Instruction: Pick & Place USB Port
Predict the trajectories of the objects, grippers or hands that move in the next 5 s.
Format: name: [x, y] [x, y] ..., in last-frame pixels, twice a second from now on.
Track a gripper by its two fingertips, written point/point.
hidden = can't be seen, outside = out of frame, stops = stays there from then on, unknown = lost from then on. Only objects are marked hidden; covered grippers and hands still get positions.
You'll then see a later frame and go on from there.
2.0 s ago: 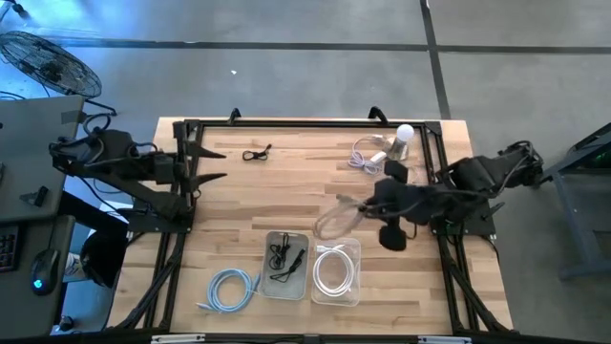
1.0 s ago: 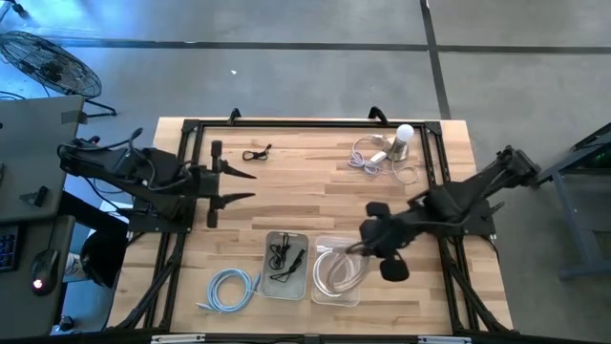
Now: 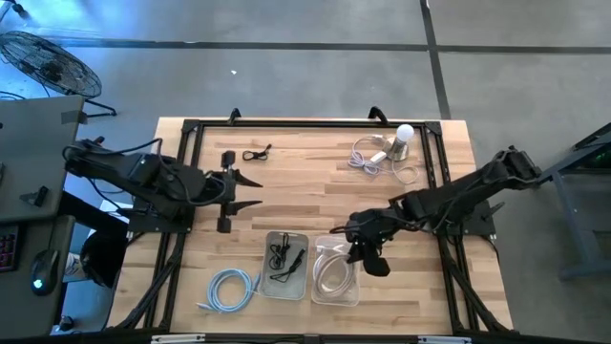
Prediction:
robot's left gripper: [263, 187]/[263, 201] [267, 189]/[266, 203] [267, 189]/[266, 203] [260, 191]/[260, 204] [222, 244]/[218, 255] [219, 273]/[214, 285] [232, 263]/[233, 275] [225, 263]/[225, 274] [226, 272]/[225, 283] [224, 273]/[222, 284] [222, 276]/[221, 283]
robot's right gripper: [348, 262]/[347, 260] [352, 261]/[352, 260] [348, 258]/[348, 249] [339, 251]/[336, 238] [343, 239]/[338, 224] [343, 237]/[338, 222] [345, 242]/[340, 227] [354, 260]/[347, 244] [359, 269]/[351, 253] stops

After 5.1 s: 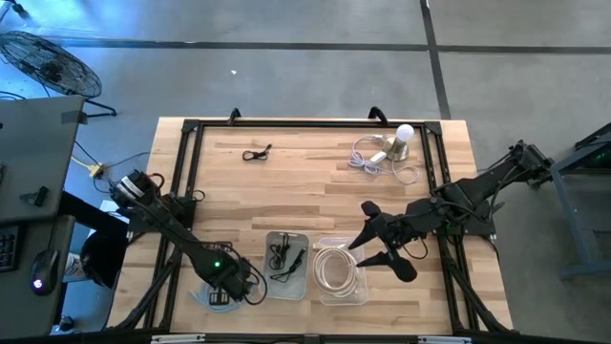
blue coiled cable: [222, 291] [221, 291] [238, 272] [256, 252] [273, 234] [291, 219] [309, 205] [322, 194] [325, 191] stops
robot's left gripper: [221, 277]/[221, 279] [221, 276]/[221, 276] [227, 263]/[227, 263] [250, 228]/[250, 229] [285, 217]/[285, 218] [308, 215]/[308, 216] [320, 182]/[320, 182] [328, 174]/[328, 174] stops
robot's right gripper: [357, 266]/[350, 251] [356, 266]/[349, 250] [355, 266]/[347, 250] [348, 247]/[343, 228] [345, 221]/[343, 202] [344, 215]/[343, 192] [344, 220]/[343, 197] [342, 224]/[339, 203] [332, 222]/[328, 202] [325, 221]/[321, 205] [323, 212]/[322, 209]

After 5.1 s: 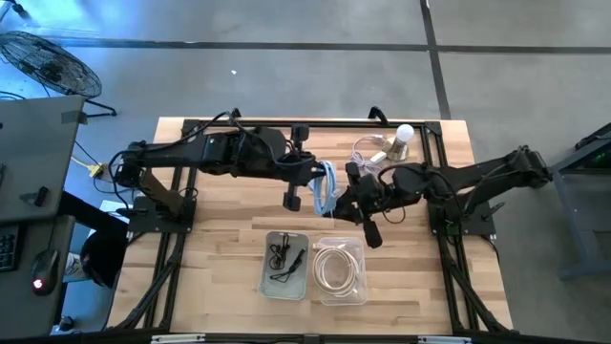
blue coiled cable: [324, 189] [339, 181] [349, 198] [351, 221] [348, 240] [348, 251] [346, 260] [341, 260] stops
robot's left gripper: [330, 171]/[330, 173] [312, 183]/[310, 190] [257, 174]/[256, 181] [248, 177]/[248, 184] [246, 188]/[245, 195] [251, 200]/[250, 207] [255, 192]/[255, 200] [256, 188]/[255, 195] [256, 187]/[255, 194] [257, 185]/[256, 193] [258, 164]/[259, 181]
robot's right gripper: [323, 212]/[322, 210] [336, 205]/[335, 203] [347, 224]/[347, 221] [349, 244]/[349, 242] [353, 274]/[353, 272] [354, 297]/[354, 295] [351, 281]/[350, 279] [346, 275]/[345, 273] [342, 280]/[342, 274] [338, 277]/[337, 265] [344, 272]/[341, 259]

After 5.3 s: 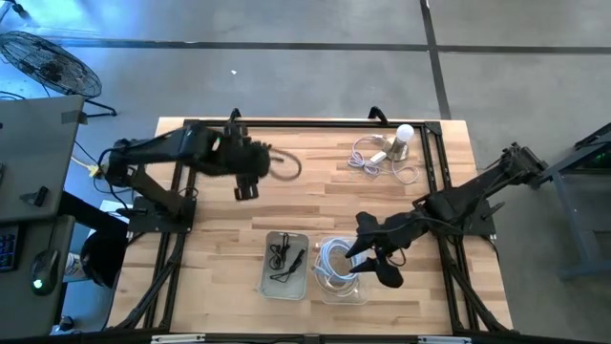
small black USB cable: hidden [256, 154] [256, 154] [256, 154] [256, 154] [255, 155] [251, 155] [245, 156] [249, 180] [261, 230] [275, 267]
robot's left gripper: [255, 152]/[258, 169] [239, 142]/[239, 156] [256, 141]/[254, 154] [253, 144]/[252, 155] [257, 152]/[255, 162] [260, 151]/[258, 162] [254, 161]/[254, 163] [246, 156]/[246, 157] [251, 177]/[251, 178] [274, 244]/[274, 246] [287, 274]/[288, 277]
robot's right gripper: [350, 272]/[346, 259] [359, 250]/[353, 236] [364, 219]/[360, 205] [360, 210]/[359, 196] [360, 209]/[359, 196] [360, 209]/[359, 196] [361, 210]/[359, 196] [365, 224]/[361, 210] [372, 239]/[366, 224] [377, 247]/[371, 232] [378, 254]/[372, 238]

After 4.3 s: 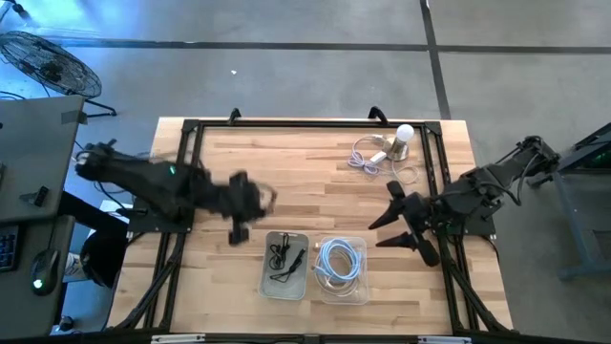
small black USB cable: [255, 211] [271, 258] [278, 267] stops
robot's left gripper: [264, 211]/[264, 213] [284, 272]/[284, 274] [286, 271]/[287, 273] [285, 263]/[286, 266] [283, 248]/[285, 257] [298, 228]/[296, 237] [300, 195]/[300, 195] [277, 143]/[277, 143] [214, 134]/[214, 134] [211, 149]/[211, 149] [212, 149]/[212, 149]
robot's right gripper: [376, 245]/[369, 230] [379, 252]/[373, 236] [377, 261]/[370, 246] [377, 265]/[370, 249] [376, 263]/[370, 247] [385, 209]/[380, 194] [390, 156]/[390, 156] [439, 135]/[439, 135] [450, 153]/[451, 153] [444, 173]/[444, 173] [419, 184]/[419, 184]

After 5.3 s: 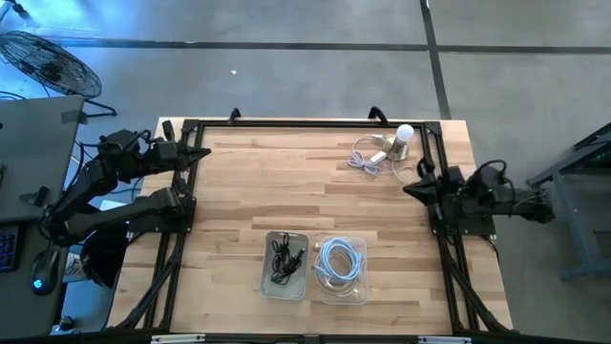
robot's left gripper: [212, 151]/[212, 151] [213, 153]/[213, 153] [213, 158]/[213, 158] [213, 156]/[213, 156] [196, 180]/[196, 180] [186, 177]/[186, 177] [200, 174]/[200, 174] [214, 162]/[214, 162] [233, 175]/[233, 175] [241, 184]/[241, 184] [242, 187]/[242, 187]
robot's right gripper: [404, 189]/[404, 189] [393, 195]/[393, 195] [383, 194]/[383, 194] stops

